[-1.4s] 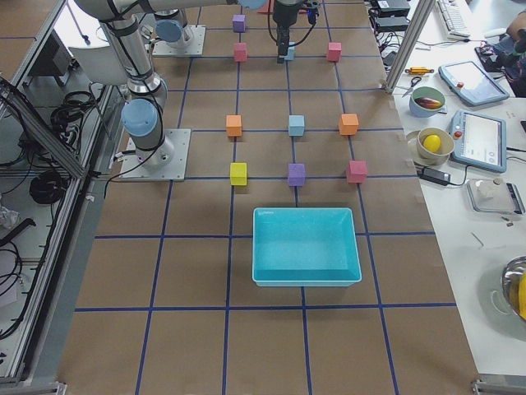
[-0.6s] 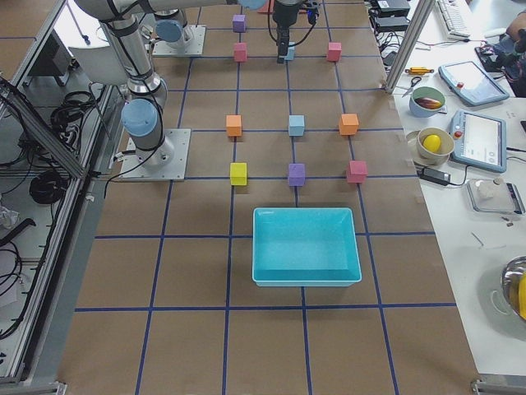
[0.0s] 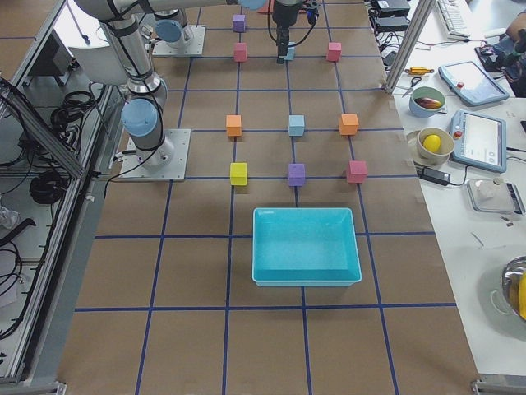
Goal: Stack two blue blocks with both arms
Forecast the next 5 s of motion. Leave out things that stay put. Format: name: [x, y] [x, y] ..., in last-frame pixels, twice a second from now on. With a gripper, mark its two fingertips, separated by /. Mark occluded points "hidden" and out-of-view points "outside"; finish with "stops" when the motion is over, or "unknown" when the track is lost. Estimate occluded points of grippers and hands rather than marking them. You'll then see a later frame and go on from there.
light blue block: [296, 125] [296, 125] [296, 125] [296, 125] [296, 125] [296, 125] [296, 125] [296, 125] [296, 125] [304, 116] [318, 101]
robot's right gripper: [280, 47]/[280, 63] [279, 50]/[280, 66] [285, 66]/[285, 82] [298, 91]/[300, 106] [297, 102]/[298, 118] [295, 109]/[295, 124] [294, 112]/[294, 127] [295, 115]/[295, 130] [296, 117]/[296, 131] [299, 118]/[300, 127] [319, 93]/[319, 101]

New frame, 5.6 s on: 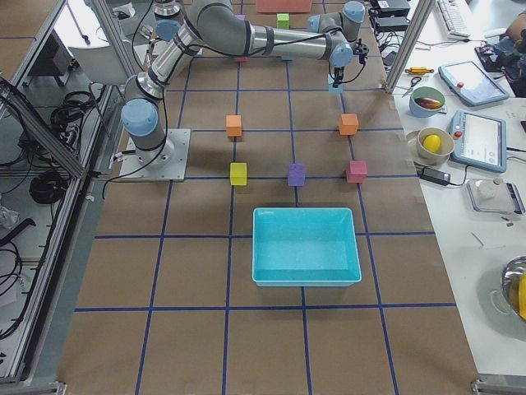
light blue block: [288, 51] hidden hidden hidden hidden hidden [296, 48] [311, 44] [323, 54] [334, 64] [337, 69]
robot's left gripper: outside [289, 11]/[290, 21] [292, 27]/[293, 37] [293, 40]/[293, 50] [288, 43]/[289, 54] [288, 45]/[288, 55] [295, 45]/[295, 51] [315, 37]/[316, 42] [336, 45]/[338, 51] [338, 59]/[340, 65] [336, 66]/[338, 73]
robot's right gripper: [335, 79]/[335, 87] [333, 81]/[333, 88] [332, 81]/[332, 89] [333, 82]/[333, 90] [333, 81]/[333, 90] [335, 72]/[335, 86] [334, 63]/[333, 77] [319, 62]/[320, 76] [292, 68]/[292, 82] [278, 68]/[279, 83] [283, 57]/[285, 73]

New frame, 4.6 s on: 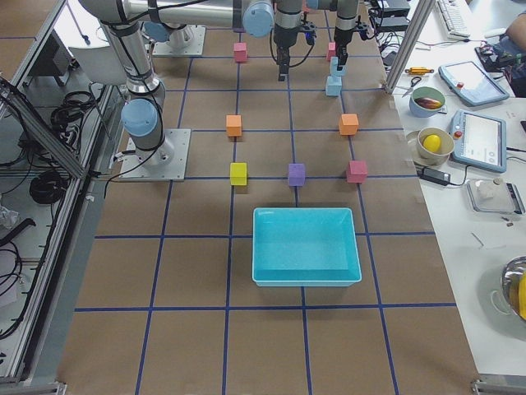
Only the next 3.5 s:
robot's left gripper: [338, 61]/[340, 68] [336, 67]/[338, 74] [335, 70]/[337, 77] [336, 67]/[339, 79] [337, 38]/[339, 50] outside outside outside
robot's right gripper: [279, 66]/[281, 81] [283, 56]/[285, 72] [284, 58]/[285, 74] [281, 63]/[282, 80] [280, 63]/[280, 80] stops

